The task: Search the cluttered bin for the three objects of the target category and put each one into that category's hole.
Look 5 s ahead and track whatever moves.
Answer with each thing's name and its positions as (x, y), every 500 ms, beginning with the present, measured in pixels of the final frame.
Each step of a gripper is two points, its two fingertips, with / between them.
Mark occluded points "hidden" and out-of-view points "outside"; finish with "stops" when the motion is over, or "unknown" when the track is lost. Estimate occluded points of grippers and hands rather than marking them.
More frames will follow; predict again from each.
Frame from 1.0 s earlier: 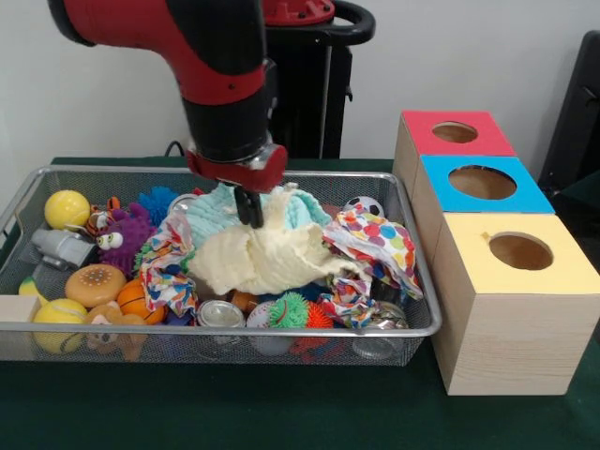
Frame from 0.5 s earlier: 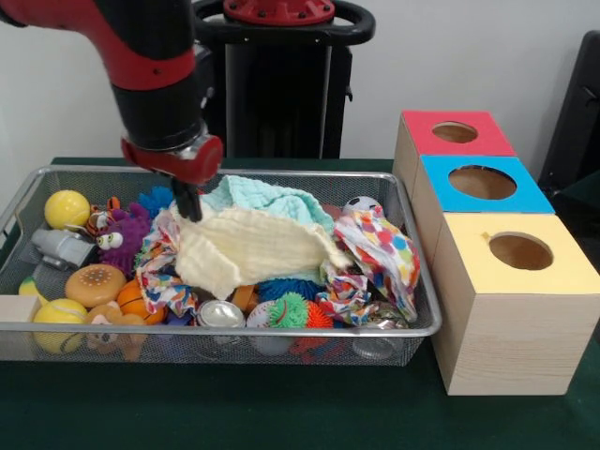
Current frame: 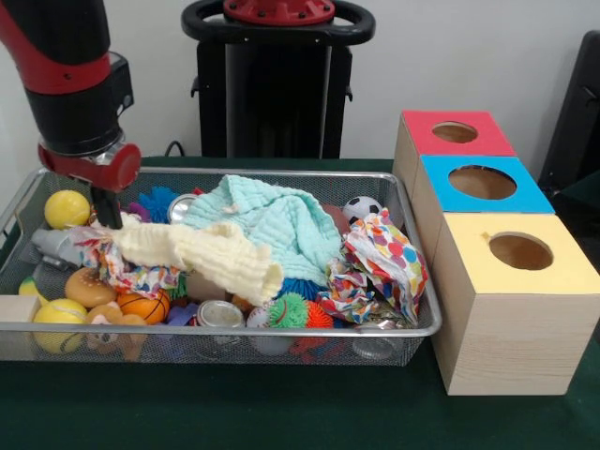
cream cloth: (199, 255) (176, 257) (131, 249) (155, 240) (195, 243) (202, 245) (204, 242) (221, 233) (241, 231) (239, 243) (233, 253)
crumpled polka-dot paper: (122, 263) (98, 269) (66, 274) (94, 279) (235, 281) (249, 290) (249, 290) (251, 291) (252, 291) (246, 293) (240, 296)
wooden cube: (14, 324) (14, 324) (14, 324) (22, 322) (29, 321) stops
yellow tennis ball: (60, 326) (60, 326) (60, 326) (77, 328) (108, 327) (105, 327) (105, 327) (105, 327) (104, 327) (101, 327) (88, 327)
brown toy dog: (114, 330) (114, 330) (114, 330) (128, 331) (150, 325) (146, 325) (146, 325) (146, 325) (145, 325) (141, 325) (131, 326)
gripper: (114, 222)/(114, 222) (79, 237)/(79, 237) (26, 271)/(26, 271) (42, 306)/(42, 306) (161, 275)/(161, 275) (193, 257)/(193, 257) (190, 256)/(190, 256) (228, 229)/(228, 229) (296, 216)/(296, 216) (277, 265)/(277, 265) (265, 314)/(265, 314)

